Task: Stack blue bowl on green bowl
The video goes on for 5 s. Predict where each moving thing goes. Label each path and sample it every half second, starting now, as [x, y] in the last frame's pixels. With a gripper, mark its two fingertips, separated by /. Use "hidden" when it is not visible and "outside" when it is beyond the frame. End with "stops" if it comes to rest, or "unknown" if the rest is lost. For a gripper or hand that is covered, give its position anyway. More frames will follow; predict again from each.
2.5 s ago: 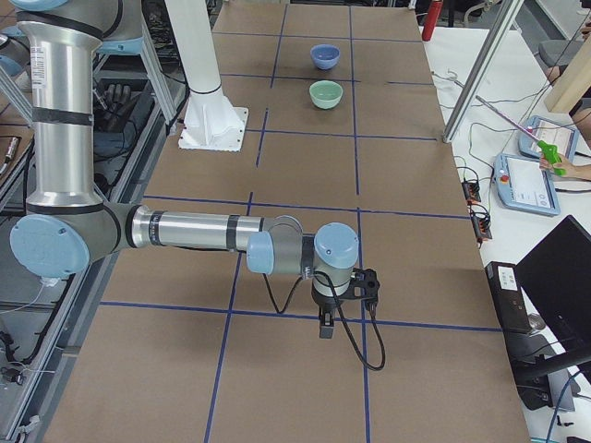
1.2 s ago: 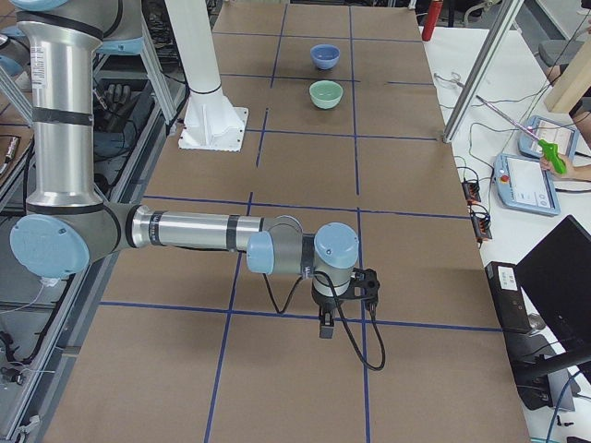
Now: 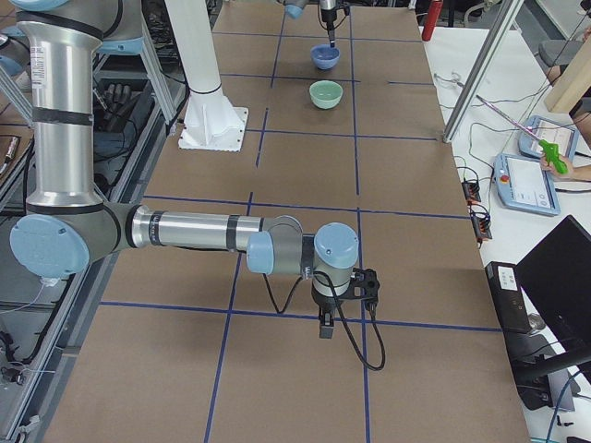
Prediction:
blue bowl: [325, 56] [325, 56] [325, 56] [324, 55] [322, 48] [320, 32] [317, 17] [320, 34] [324, 54] [327, 69] [327, 81]
right gripper: [332, 48]/[332, 42] [330, 50]/[330, 44] [328, 50]/[327, 45] [325, 49]/[324, 45] [322, 42]/[322, 39] [320, 26]/[320, 23] [318, 10]/[318, 8] [319, 27]/[319, 24] [321, 46]/[321, 44] [323, 61]/[323, 59] [326, 72]/[325, 68]

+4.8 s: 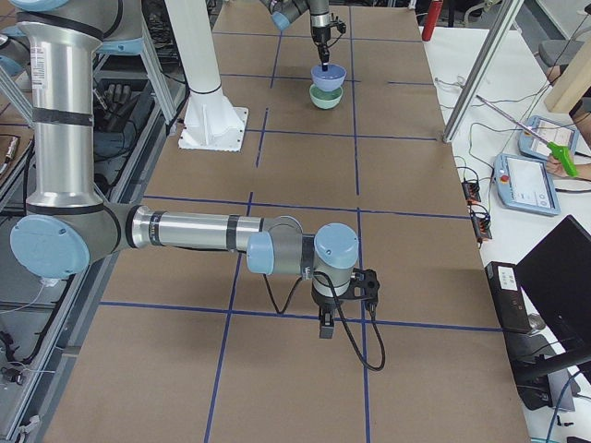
right gripper: [325, 70]/[325, 67] [327, 75]/[326, 70] [328, 65]/[328, 59] [331, 47]/[331, 42] [336, 18]/[335, 14] outside outside outside outside outside outside

